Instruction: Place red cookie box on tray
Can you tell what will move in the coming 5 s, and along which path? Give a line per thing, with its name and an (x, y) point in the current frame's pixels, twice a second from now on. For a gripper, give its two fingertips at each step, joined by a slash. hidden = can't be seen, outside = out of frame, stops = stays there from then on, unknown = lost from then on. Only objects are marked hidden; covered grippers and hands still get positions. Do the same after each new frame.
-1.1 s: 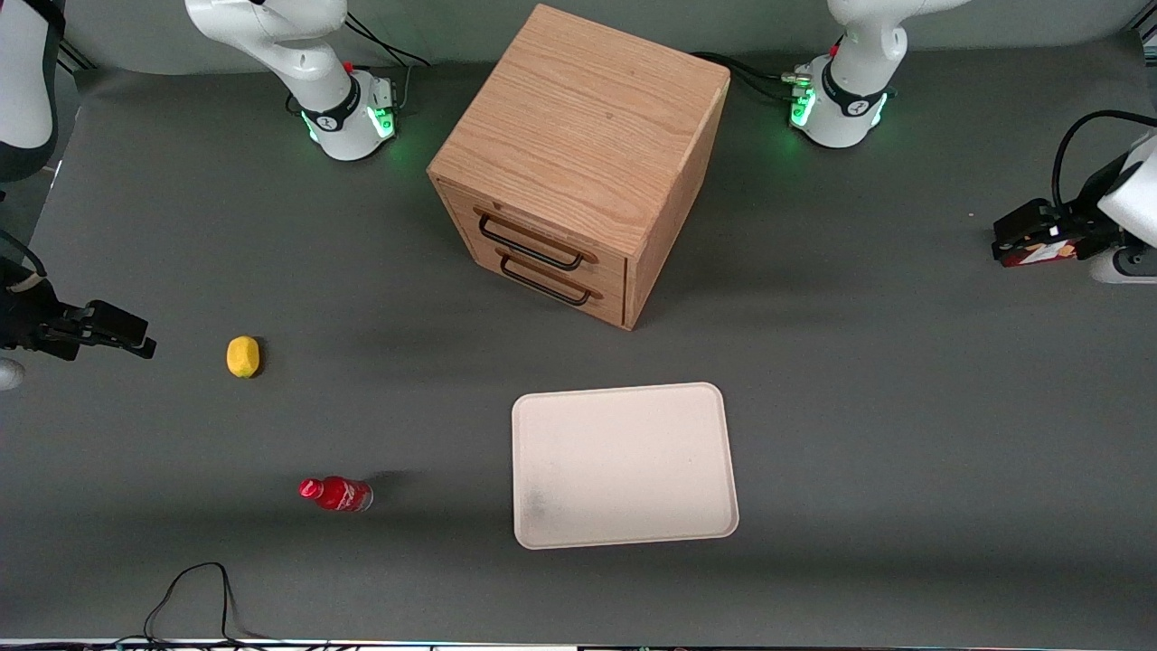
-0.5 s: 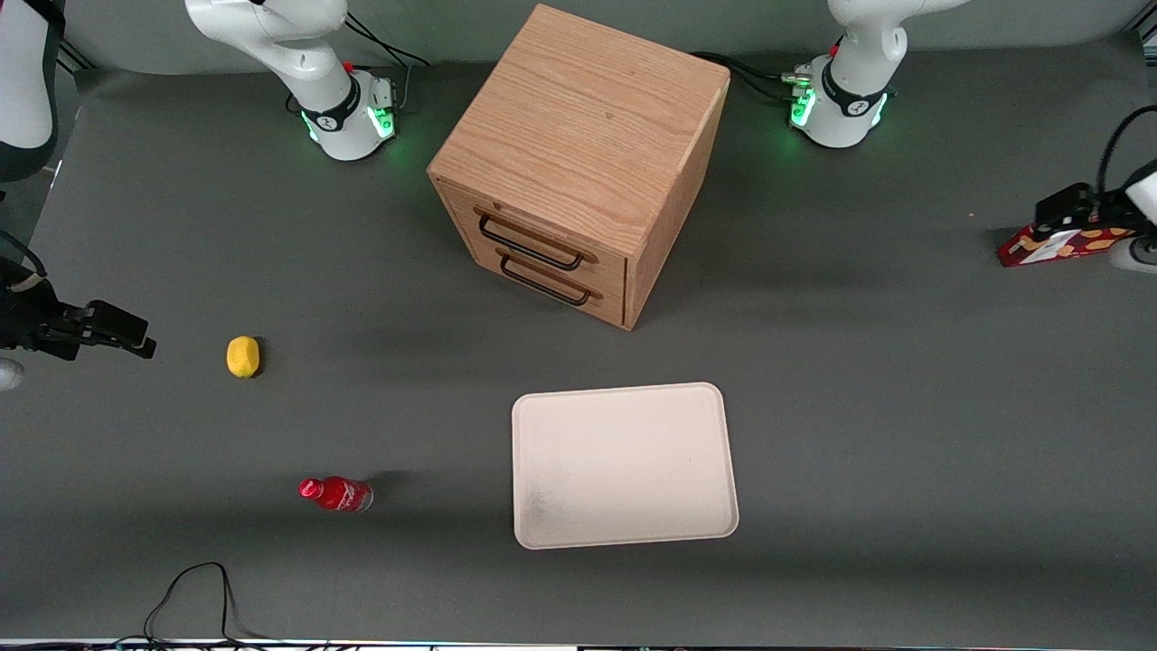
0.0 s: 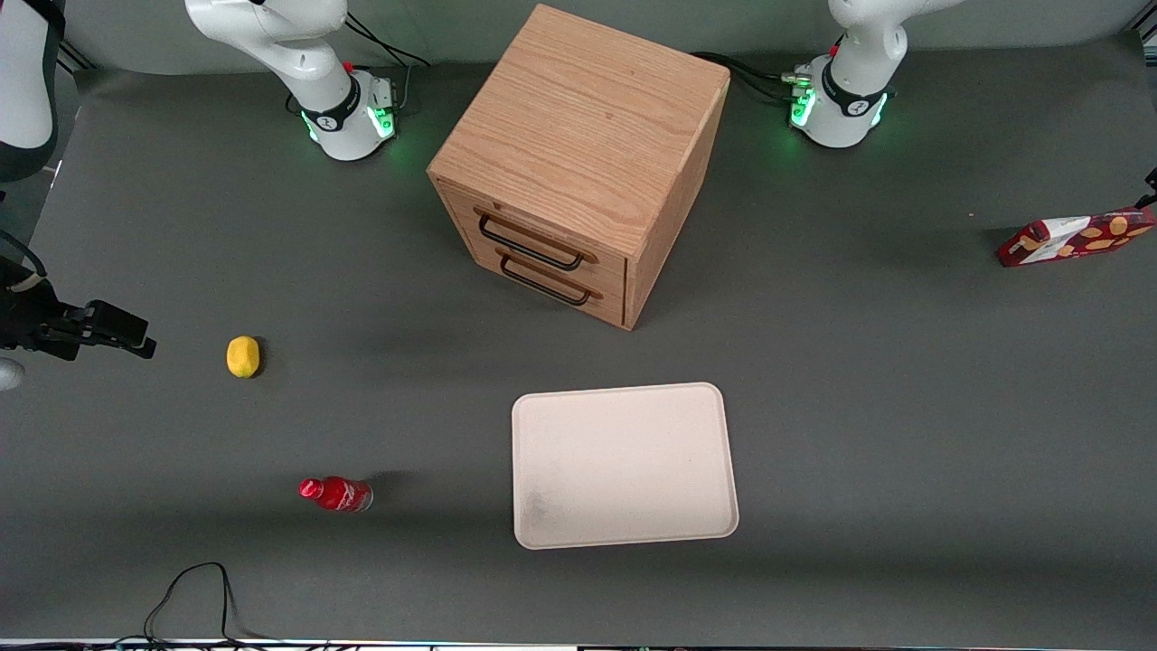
red cookie box: (1076, 239) (1076, 239) (1076, 239) (1076, 239) (1074, 238) (1069, 240) (1031, 263) (925, 309) (819, 356) (737, 398) (721, 425)
right gripper: outside outside (1121, 242)/(1083, 195) (1104, 247)/(1070, 200) (1090, 242)/(1070, 213) (1086, 238)/(1075, 221) (1048, 260)/(1040, 244) (932, 311)/(932, 296) (817, 361)/(825, 347) (726, 404)/(742, 393) (701, 429)/(724, 421)

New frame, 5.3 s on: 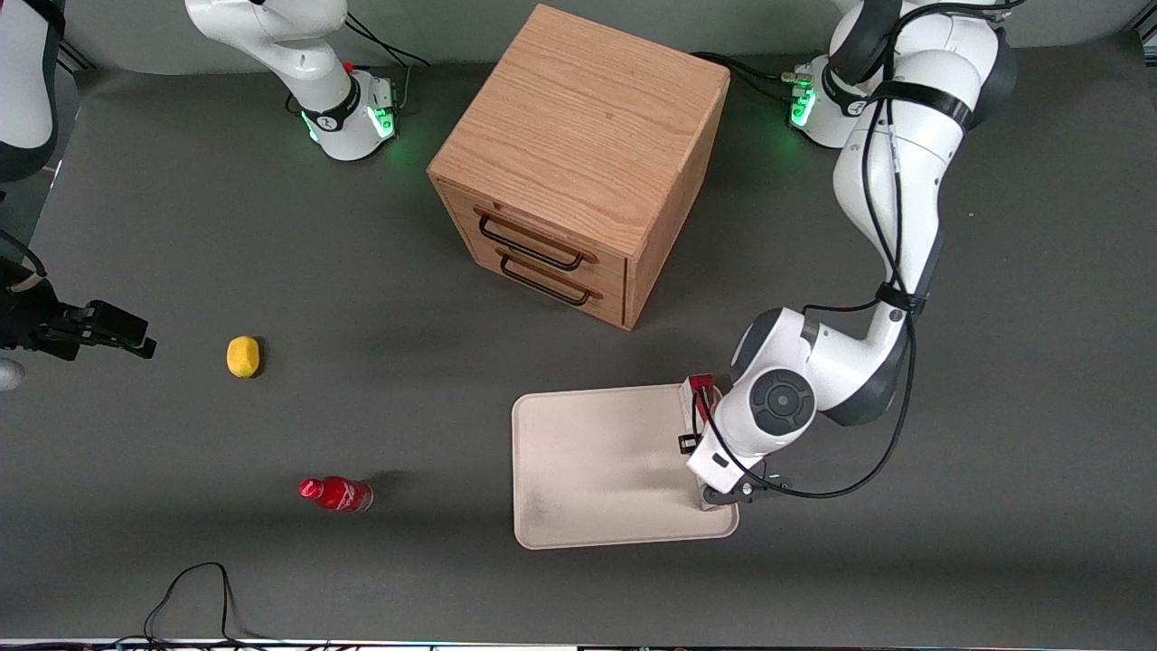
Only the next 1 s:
right gripper: (685, 445)/(712, 439) (677, 450)/(723, 443) (748, 450)/(790, 443)

